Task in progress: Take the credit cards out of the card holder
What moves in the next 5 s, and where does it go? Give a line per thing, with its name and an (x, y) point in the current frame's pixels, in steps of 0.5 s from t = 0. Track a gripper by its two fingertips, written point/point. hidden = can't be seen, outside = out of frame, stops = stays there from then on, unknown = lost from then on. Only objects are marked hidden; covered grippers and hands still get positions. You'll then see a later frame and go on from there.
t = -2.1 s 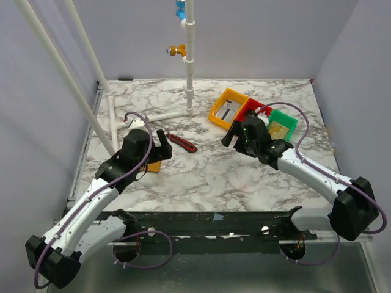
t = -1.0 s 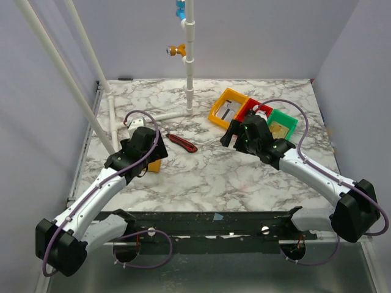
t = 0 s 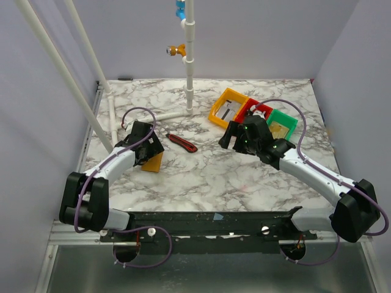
orange card holder: (153, 161) (155, 160) (157, 159) (158, 156) (157, 155) (157, 155) (157, 155) (157, 155) (159, 157) stops
robot's left gripper: (143, 159)/(160, 149) (147, 163)/(160, 151) (153, 171)/(164, 161) (159, 166)/(159, 165) (164, 171)/(164, 171) (150, 139)/(150, 139) (145, 142)/(145, 142) (149, 147)/(149, 147) (150, 153)/(150, 153) stops
robot's right gripper: (221, 142)/(239, 146) (220, 145)/(238, 149) (219, 145)/(237, 149) (218, 147)/(236, 151) (216, 148)/(233, 151) (215, 150)/(233, 152) (216, 150)/(234, 152) (209, 149)/(226, 150) (176, 159)/(190, 157) (169, 160)/(177, 160) (169, 160)/(170, 160)

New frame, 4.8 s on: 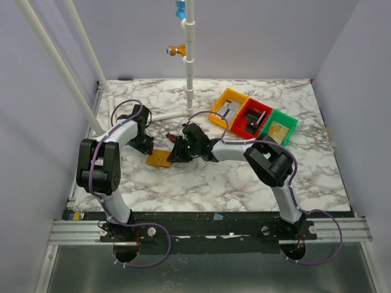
orange card holder: (159, 158) (161, 159) (192, 174) (207, 181) (208, 181) (209, 181) (202, 187) (200, 189) (200, 189) (198, 191) (197, 191)
robot's left gripper: (151, 153)/(151, 153) (153, 156)/(153, 156) (165, 161)/(166, 160) (184, 180)/(184, 180) (192, 186)/(192, 186) (195, 186)/(195, 186) (198, 174)/(198, 174) (185, 173)/(193, 171) (193, 180)/(202, 182) (192, 182)/(200, 184) (190, 186)/(198, 188)
robot's right gripper: (168, 160)/(171, 160) (171, 161)/(171, 161) (202, 178)/(202, 178) (215, 185)/(218, 187) (218, 171)/(224, 172) (221, 172)/(221, 172) (215, 187)/(215, 187) (209, 183)/(218, 184) (208, 185)/(216, 187) (209, 185)/(211, 186) (208, 185)/(210, 186)

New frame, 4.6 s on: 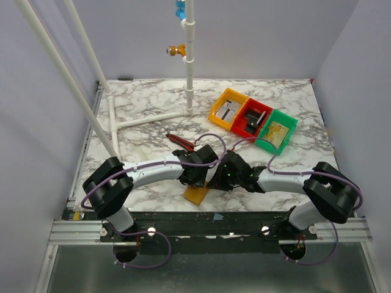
orange card holder: (197, 191) (197, 191) (197, 191) (197, 192) (197, 190) (193, 181) (193, 180) (194, 180) (197, 182) (201, 183) (203, 183)
robot's left gripper: (192, 183)/(200, 185) (190, 186)/(198, 188) (191, 188)/(197, 190) (194, 187)/(194, 188) (190, 183)/(191, 183) (187, 172)/(188, 172) (191, 172)/(191, 172) stops
robot's right gripper: (208, 185)/(211, 186) (208, 185)/(210, 186) (208, 185)/(210, 186) (208, 185)/(210, 186) (208, 184)/(211, 185) (208, 177)/(219, 180) (203, 175)/(216, 178) (202, 175)/(213, 178) (207, 177)/(210, 178) (212, 178)/(215, 179) (215, 178)/(219, 179)

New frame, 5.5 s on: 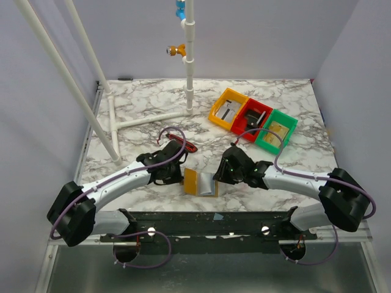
orange card holder: (201, 183) (215, 183) (219, 182) (220, 182) (222, 183) (220, 183) (215, 184) (208, 184) (206, 184) (204, 183) (201, 182)
robot's left gripper: (181, 181)/(182, 180) (190, 184)/(191, 184) (190, 181)/(195, 179) (189, 173)/(199, 172) (214, 168)/(214, 168) (215, 173)/(215, 173) (206, 178)/(206, 178) (201, 174)/(201, 174) (204, 183)/(204, 183) (203, 184)/(203, 184) (197, 180)/(197, 180)
robot's right gripper: (214, 177)/(219, 178) (225, 169)/(229, 170) (225, 174)/(230, 175) (226, 178)/(230, 179) (228, 180)/(231, 181) (225, 180)/(228, 181) (215, 179)/(217, 180) (206, 179)/(209, 180) (203, 179)/(204, 179) (205, 177)/(207, 177) (206, 175)/(208, 176)

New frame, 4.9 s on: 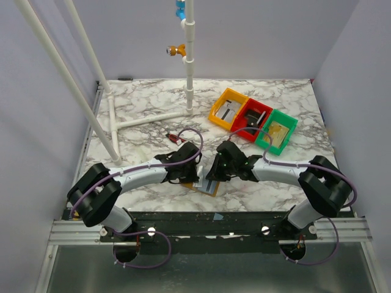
robot's left gripper: (198, 180)/(198, 180) (195, 179)/(195, 179) (193, 179)/(193, 179) (185, 170)/(185, 170) (187, 177)/(187, 177) (195, 179)/(195, 179) (200, 186)/(200, 186) stops
robot's right gripper: (207, 177)/(209, 177) (204, 171)/(206, 172) (204, 169)/(205, 169) (183, 176)/(185, 177) (191, 182)/(193, 182) (206, 179)/(210, 180) (215, 176)/(220, 177) (216, 178)/(221, 179) (217, 177)/(224, 178) stops

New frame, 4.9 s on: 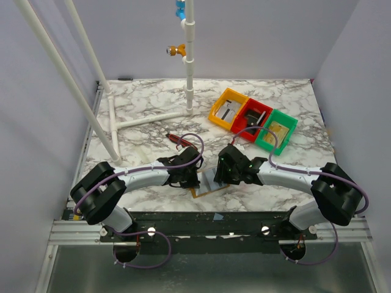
robot's left gripper: (199, 186)/(199, 186) (199, 186)/(199, 186) (199, 186)/(199, 186) (190, 184)/(190, 184) (192, 182)/(192, 182) (193, 183)/(193, 183) (195, 182)/(195, 182) stops
robot's right gripper: (215, 179)/(225, 180) (212, 180)/(221, 181) (202, 179)/(210, 180) (196, 179)/(205, 180) (200, 174)/(208, 176) (207, 177)/(211, 178) (206, 178)/(209, 179) (207, 180)/(209, 181) (208, 179)/(210, 180) stops

